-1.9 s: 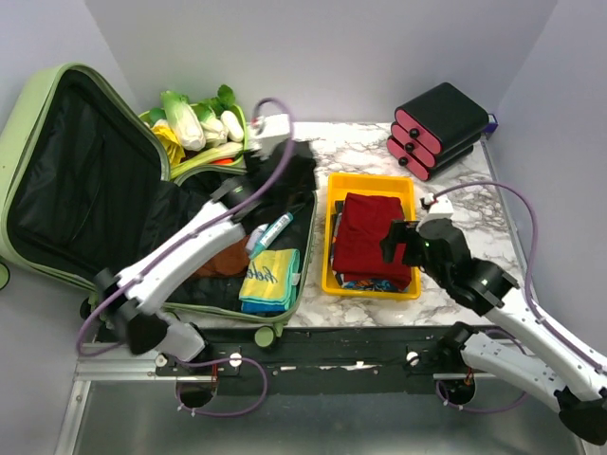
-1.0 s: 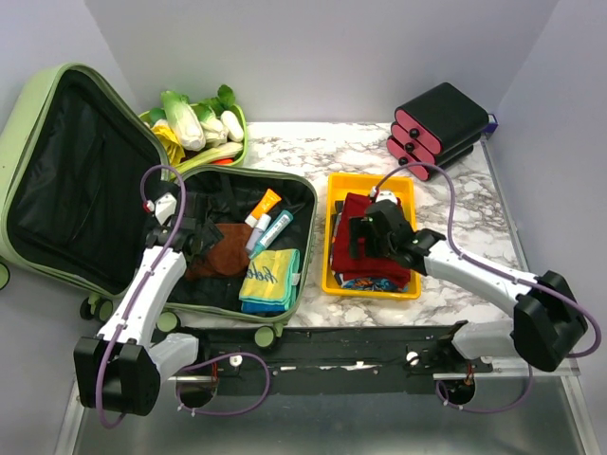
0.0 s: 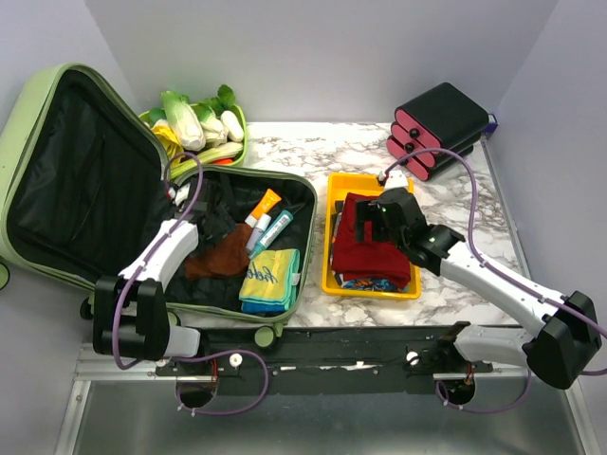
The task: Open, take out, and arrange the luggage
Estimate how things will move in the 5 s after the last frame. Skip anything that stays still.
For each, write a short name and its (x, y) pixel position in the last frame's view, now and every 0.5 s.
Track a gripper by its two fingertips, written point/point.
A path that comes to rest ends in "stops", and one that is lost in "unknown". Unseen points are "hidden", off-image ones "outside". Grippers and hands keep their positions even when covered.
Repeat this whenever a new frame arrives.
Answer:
brown folded towel: (220, 251) (220, 252) (219, 252) (219, 252) (218, 251) (217, 249) (224, 243) (230, 237) (233, 235) (248, 238) (285, 246)
robot's left gripper: (202, 249)/(227, 232) (195, 260)/(221, 241) (223, 227)/(248, 215) (235, 235)/(250, 229) (239, 237)/(243, 235) (236, 225)/(236, 225) (232, 211)/(232, 211) (242, 212)/(242, 212) (244, 212)/(244, 212) (243, 213)/(243, 213) (220, 210)/(247, 191)
robot's right gripper: (356, 225)/(386, 220) (355, 226)/(386, 221) (356, 226)/(387, 221) (362, 224)/(393, 220) (365, 228)/(397, 224) (370, 230)/(401, 227) (368, 232)/(399, 227) (286, 239)/(307, 227) (242, 243)/(264, 231) (240, 238)/(248, 235) (272, 236)/(272, 236)

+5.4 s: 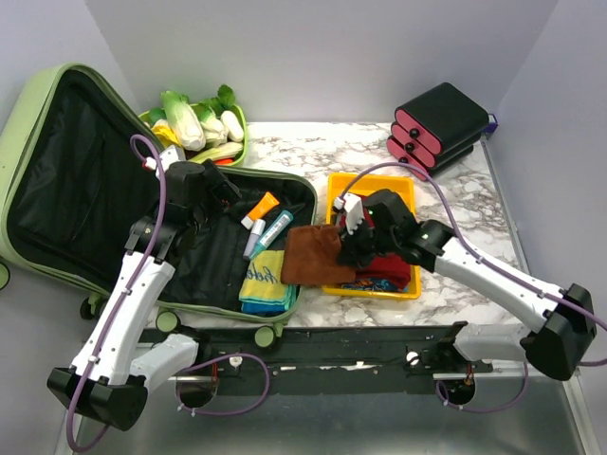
brown folded towel: (317, 254) (350, 249) (367, 241) (369, 234) (370, 228) stops
robot's left gripper: (207, 207)/(234, 188) (207, 208)/(237, 191) (204, 209)/(234, 192) (204, 211)/(234, 195) (204, 212)/(234, 197) (203, 216)/(233, 200) (219, 252)/(247, 238) (241, 276)/(265, 264) (254, 278)/(266, 272) (258, 277)/(258, 277) (257, 277)/(257, 277)
robot's right gripper: (338, 259)/(339, 259) (382, 245)/(382, 244) (392, 226)/(392, 225) (383, 214)/(382, 210) (379, 207)/(378, 176) (363, 185)/(384, 163) (350, 246)/(365, 242) (357, 249)/(376, 243) (373, 206)/(395, 201) (281, 232)/(298, 211) (276, 256)/(294, 237)

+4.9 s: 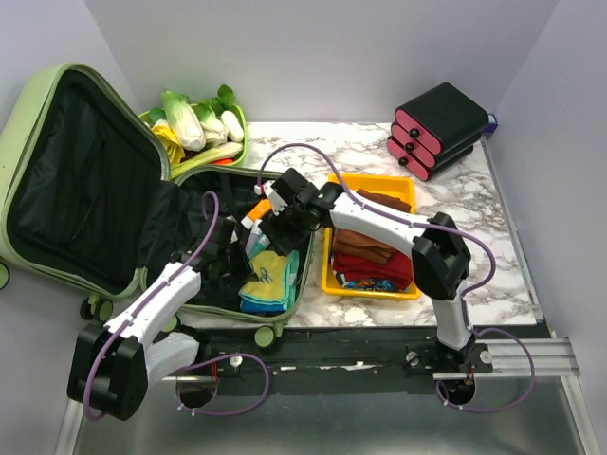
yellow and teal towel: (268, 282) (268, 282) (266, 281) (268, 276) (271, 259) (275, 239) (285, 226) (318, 230) (353, 238) (362, 231) (365, 221)
teal tube: (271, 234) (271, 234) (271, 234) hidden hidden hidden (281, 243) stops
robot's left gripper: (257, 276)/(257, 276) (256, 276)/(256, 276) (256, 275)/(256, 275) (251, 274)/(261, 270) (238, 262)/(265, 252) (235, 251)/(262, 242) (234, 241)/(262, 234) (226, 235)/(255, 230) (222, 238)/(252, 232) stops
robot's right gripper: (278, 254)/(296, 235) (274, 265)/(290, 248) (278, 270)/(280, 267) (275, 257)/(275, 257) (281, 240)/(281, 240) (283, 227)/(283, 227) (289, 212)/(289, 212) (328, 216)/(328, 216) (368, 229)/(368, 229) (380, 204)/(380, 204) (384, 193)/(384, 193)

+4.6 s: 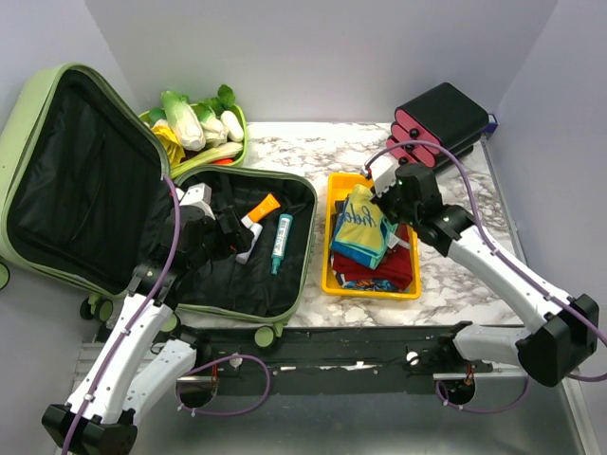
brown folded towel: (369, 226) (369, 226) (369, 226) (369, 226) (369, 226) (369, 226) (369, 226) (369, 226) (369, 226) (375, 223) (408, 230)
yellow and teal towel: (363, 228) (365, 219) (365, 218) (365, 217) (364, 215) (363, 215) (363, 216) (363, 216) (363, 216) (368, 213) (401, 218)
yellow plastic basket: (371, 236) (371, 236) (371, 236) (371, 236) (371, 236) (371, 236) (371, 236) (371, 236) (371, 236) (378, 233) (409, 240)
red folded garment: (372, 239) (372, 239) (372, 239) (372, 239) (372, 239) (372, 239) (372, 239) (372, 239) (372, 239) (379, 236) (411, 243)
robot's right gripper: (383, 200)/(383, 200) (382, 192)/(382, 192) (377, 205)/(385, 191) (374, 181)/(401, 163) (356, 197)/(381, 196) (348, 207)/(376, 202) (359, 187)/(390, 180) (321, 245)/(339, 235) (320, 258)/(335, 253) (330, 254)/(332, 254) (364, 264)/(365, 264)

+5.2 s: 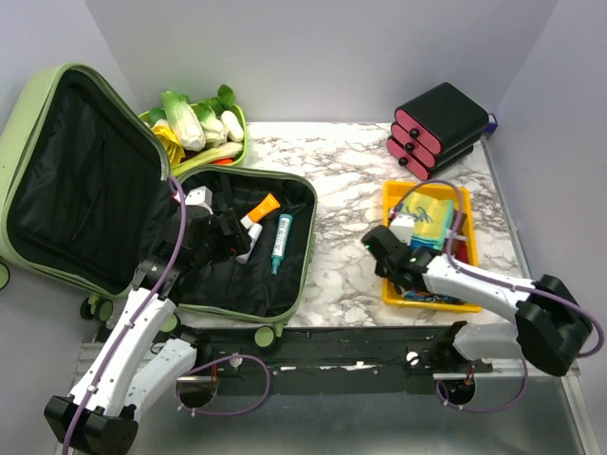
brown folded towel: (430, 236) (454, 236) (462, 220) (482, 221) (496, 226) stops
yellow and teal towel: (424, 223) (454, 221) (459, 206) (477, 206) (499, 210) (494, 211) (489, 212) stops
yellow plastic basket: (430, 246) (453, 246) (463, 230) (483, 231) (494, 234) stops
red folded garment: (432, 249) (455, 249) (466, 233) (486, 234) (498, 238) stops
robot's left gripper: (219, 245)/(249, 237) (220, 247)/(250, 239) (220, 246)/(250, 239) (218, 246)/(249, 238) (219, 235)/(250, 228) (219, 229)/(251, 223) (218, 227)/(250, 220) (213, 227)/(245, 217) (212, 228)/(243, 217) (208, 228)/(240, 217) (206, 231)/(237, 220)
robot's right gripper: (385, 263)/(386, 263) (407, 256)/(408, 256) (426, 246)/(427, 246) (443, 248)/(445, 248) (457, 244)/(458, 244) (443, 237)/(471, 236) (439, 139)/(475, 142) (465, 96)/(496, 104) (459, 92)/(486, 97) (450, 105)/(474, 105) (440, 124)/(460, 118)

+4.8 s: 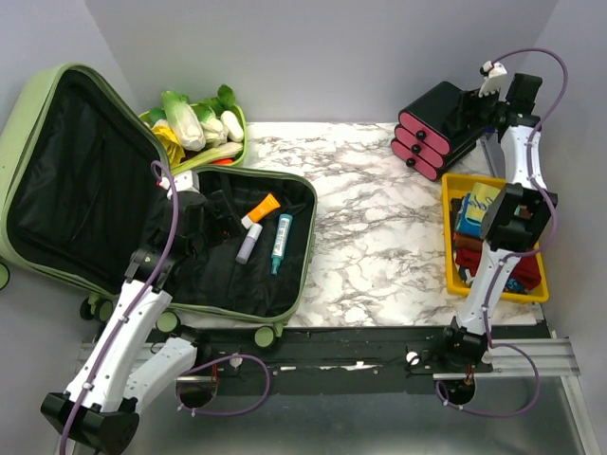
robot's left gripper: (207, 230)/(238, 218) (203, 232)/(235, 221) (203, 233)/(235, 223) (202, 232)/(235, 223) (203, 233)/(235, 224) (203, 235)/(235, 226) stops
robot's right gripper: (443, 119)/(463, 114) (428, 133)/(448, 125) (412, 128)/(439, 126) (409, 130)/(429, 138) (413, 133)/(425, 140) (419, 140)/(426, 143) (413, 150)/(420, 152) (407, 155)/(427, 157) (423, 138)/(446, 127) (425, 129)/(444, 115) (440, 124)/(445, 119)

